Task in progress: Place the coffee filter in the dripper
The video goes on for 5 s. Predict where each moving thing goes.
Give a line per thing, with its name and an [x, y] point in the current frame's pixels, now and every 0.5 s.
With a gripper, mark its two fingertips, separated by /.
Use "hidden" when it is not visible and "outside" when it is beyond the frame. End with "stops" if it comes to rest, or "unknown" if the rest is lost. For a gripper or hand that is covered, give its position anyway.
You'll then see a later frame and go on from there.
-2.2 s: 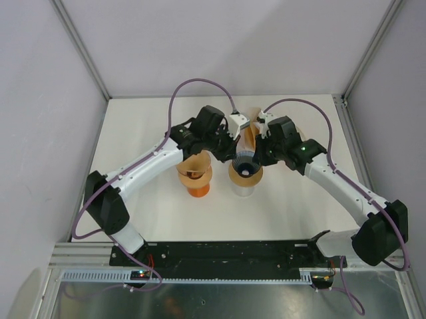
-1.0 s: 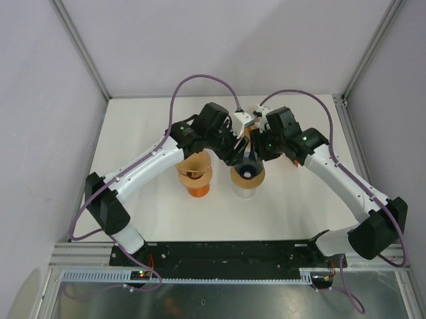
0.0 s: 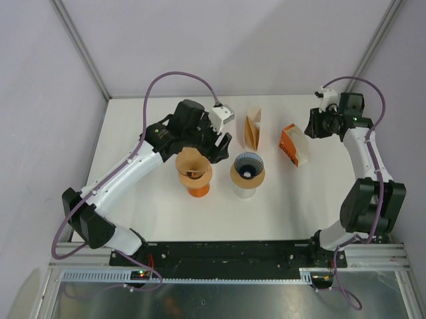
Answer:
robot's right gripper: [305, 132]/[311, 131] [302, 157]/[307, 155] [301, 142]/[306, 139] [295, 140]/[298, 136] [294, 139]/[297, 133] [294, 140]/[297, 132] [294, 143]/[296, 135] [292, 142]/[294, 136] [293, 138]/[293, 138] [300, 129]/[300, 129] [300, 123]/[300, 123]

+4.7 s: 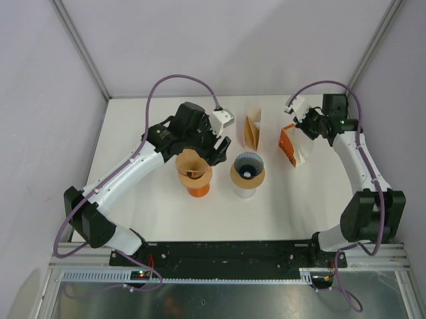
white paper coffee filter: [300, 141] [292, 135] [272, 152] [254, 165] [248, 163] [251, 163] [249, 161] [247, 161] [246, 163] stops
robot's left gripper: [213, 144]/[225, 158] [207, 138]/[221, 154] [201, 133]/[216, 150] [204, 136]/[218, 153] [206, 137]/[219, 155] [207, 139]/[220, 157] [207, 140]/[220, 157] [206, 139]/[220, 156] [200, 137]/[215, 154] stops
robot's right gripper: [302, 128]/[302, 128] [294, 118]/[294, 118] [270, 133]/[270, 133] [257, 149]/[257, 149] [252, 153]/[252, 153] [249, 157]/[252, 155] [249, 144]/[263, 137] [250, 145]/[250, 145] [248, 168]/[248, 168] [245, 174]/[245, 174] [243, 168]/[243, 168]

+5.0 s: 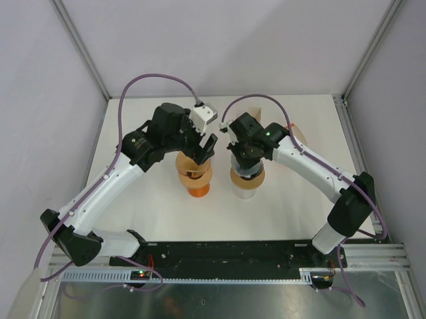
robot's left gripper: [197, 136]/[213, 152] [207, 142]/[220, 157] [222, 139]/[233, 149] [226, 146]/[235, 153] [230, 154]/[232, 156] [232, 158]/[234, 160] [233, 159]/[237, 163] [233, 159]/[239, 165] [232, 156]/[239, 164] [229, 144]/[240, 156] [199, 124]/[217, 137]
robot's right gripper: [243, 167]/[243, 167] [242, 164]/[245, 162] [246, 152]/[256, 147] [252, 155]/[262, 151] [257, 160]/[258, 160] [256, 164]/[260, 163] [255, 165]/[262, 162] [253, 166]/[262, 163] [261, 158]/[273, 154] [262, 149]/[272, 146] [251, 156]/[254, 155]

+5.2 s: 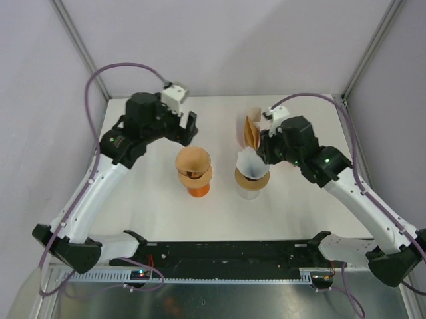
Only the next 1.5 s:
robot's left gripper: [176, 117]/[197, 129] [107, 137]/[131, 136] [114, 161]/[136, 158] [120, 160]/[141, 156]
robot's right gripper: [258, 151]/[263, 149] [311, 137]/[335, 143] [308, 163]/[329, 171] [304, 171]/[325, 177]

